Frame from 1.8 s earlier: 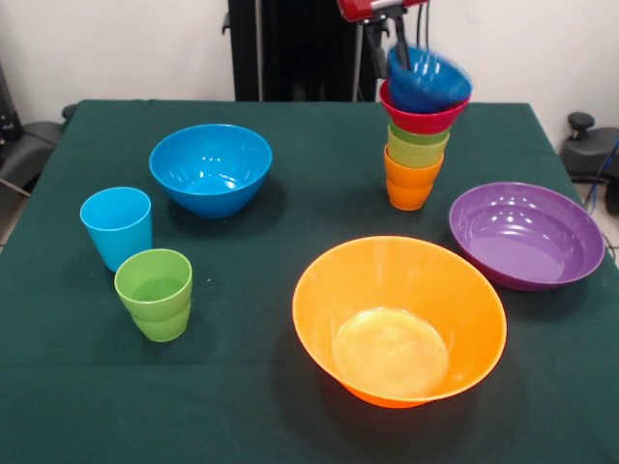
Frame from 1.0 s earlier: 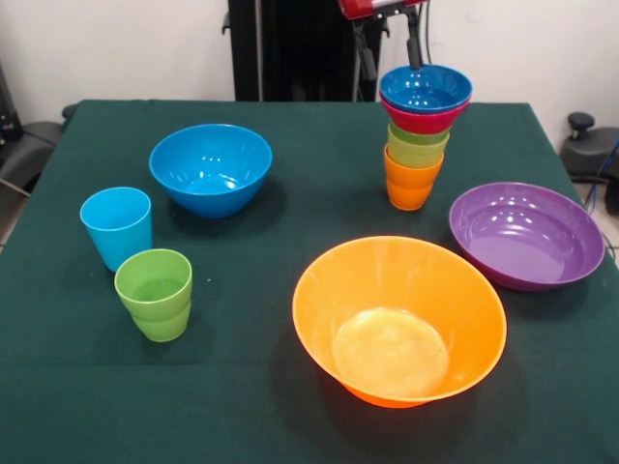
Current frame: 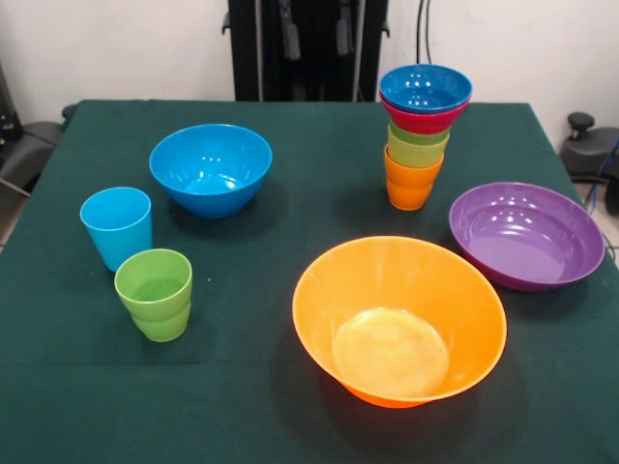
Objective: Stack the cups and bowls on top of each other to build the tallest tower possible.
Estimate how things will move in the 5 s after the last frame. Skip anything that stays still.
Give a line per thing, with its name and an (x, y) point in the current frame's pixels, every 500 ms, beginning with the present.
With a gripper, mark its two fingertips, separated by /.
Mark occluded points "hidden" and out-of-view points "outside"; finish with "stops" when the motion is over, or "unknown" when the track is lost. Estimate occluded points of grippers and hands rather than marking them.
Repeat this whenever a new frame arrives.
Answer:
large blue bowl: (211, 170) (211, 170) (211, 170) (211, 170) (211, 170) (211, 170) (207, 167) (195, 171) (173, 184) (164, 188) (164, 188)
light blue cup: (118, 228) (118, 228) (118, 228) (118, 228) (118, 228) (118, 228) (118, 228) (117, 228) (92, 252) (58, 280) (43, 277)
gripper: (344, 53)/(306, 57) (323, 73)/(282, 76) (296, 116)/(254, 118) (261, 140)/(225, 141) (273, 154)/(239, 155) (288, 161)/(255, 163) (311, 169)/(280, 171) (295, 165)/(265, 165) (260, 156)/(229, 155) (224, 147)/(192, 144) (240, 153)/(207, 150)

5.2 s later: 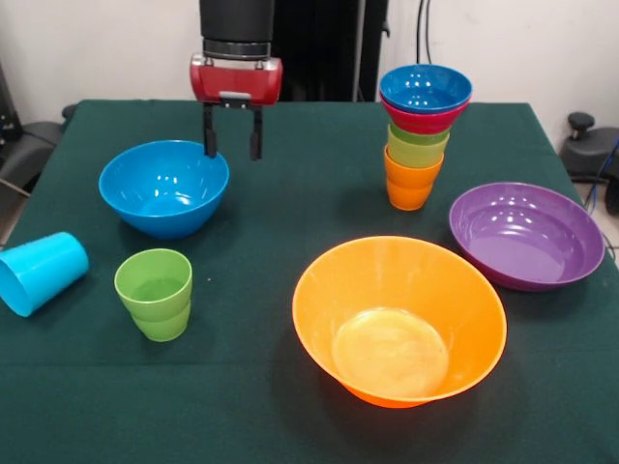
large blue bowl: (164, 188) (164, 188) (164, 188) (164, 188) (167, 186) (167, 178) (161, 176) stops
light blue cup: (36, 273) (20, 261) (8, 244) (3, 225) (2, 222) (2, 224) (4, 230) (6, 234) stops
gripper: (255, 160)/(222, 158) (261, 166)/(229, 164) (244, 165)/(213, 162) (226, 164)/(194, 160) (232, 173)/(201, 169) (230, 178)/(199, 175) (210, 180)/(177, 177) (218, 180)/(183, 178) (248, 185)/(214, 184) (247, 177)/(215, 175) (232, 171)/(202, 168)

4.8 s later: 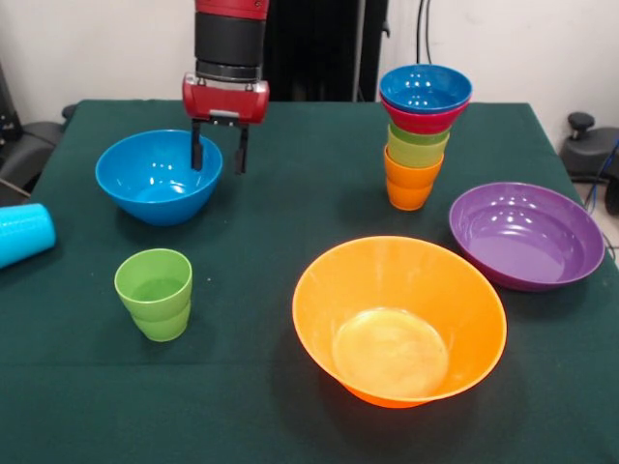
large blue bowl: (160, 177) (160, 177) (170, 165) (149, 170) (135, 166) (112, 146) (105, 125) (114, 96) (126, 76) (149, 63) (161, 55)
gripper: (236, 172)/(205, 169) (229, 173)/(199, 169) (225, 176)/(205, 173) (205, 174)/(204, 174) (192, 172)/(192, 172) (169, 153)/(169, 153) (164, 129)/(164, 129) (172, 103)/(172, 103) (192, 84)/(192, 84) (218, 73)/(218, 73) (228, 66)/(228, 66)

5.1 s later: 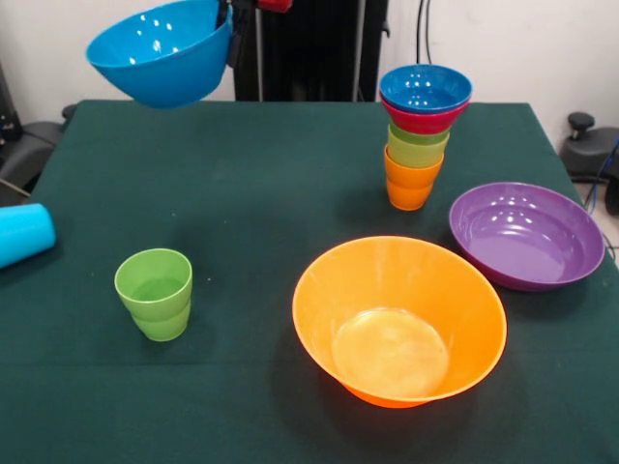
large blue bowl: (162, 53) (158, 57) (156, 69) (165, 73) (195, 51) (213, 39) (244, 33) (282, 28) (292, 10) (303, 2) (317, 1)
gripper: (228, 65)/(228, 65) (224, 65)/(224, 65) (221, 76)/(221, 76) (230, 80)/(230, 80) (261, 59)/(261, 59) (279, 40)/(279, 40) (321, 34)/(321, 34) (358, 29)/(358, 29) (371, 10)/(371, 10) outside (397, 1)/(397, 1)

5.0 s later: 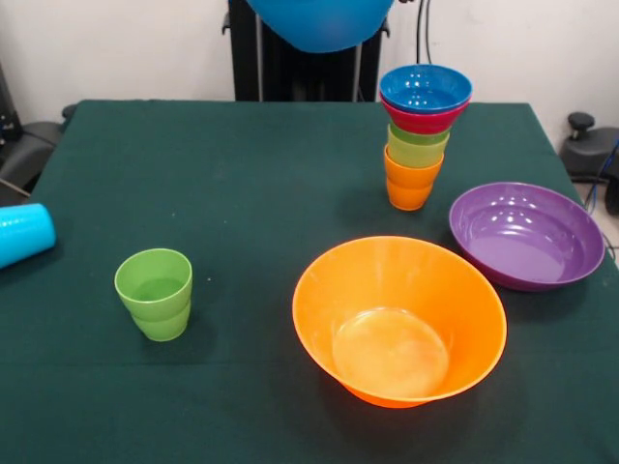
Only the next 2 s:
large blue bowl: (317, 1) (334, 3) (351, 9) (367, 21) (378, 33)
gripper: outside (407, 10)/(407, 10) (422, 20)/(422, 20) (432, 39)/(432, 39) (438, 54)/(438, 54)

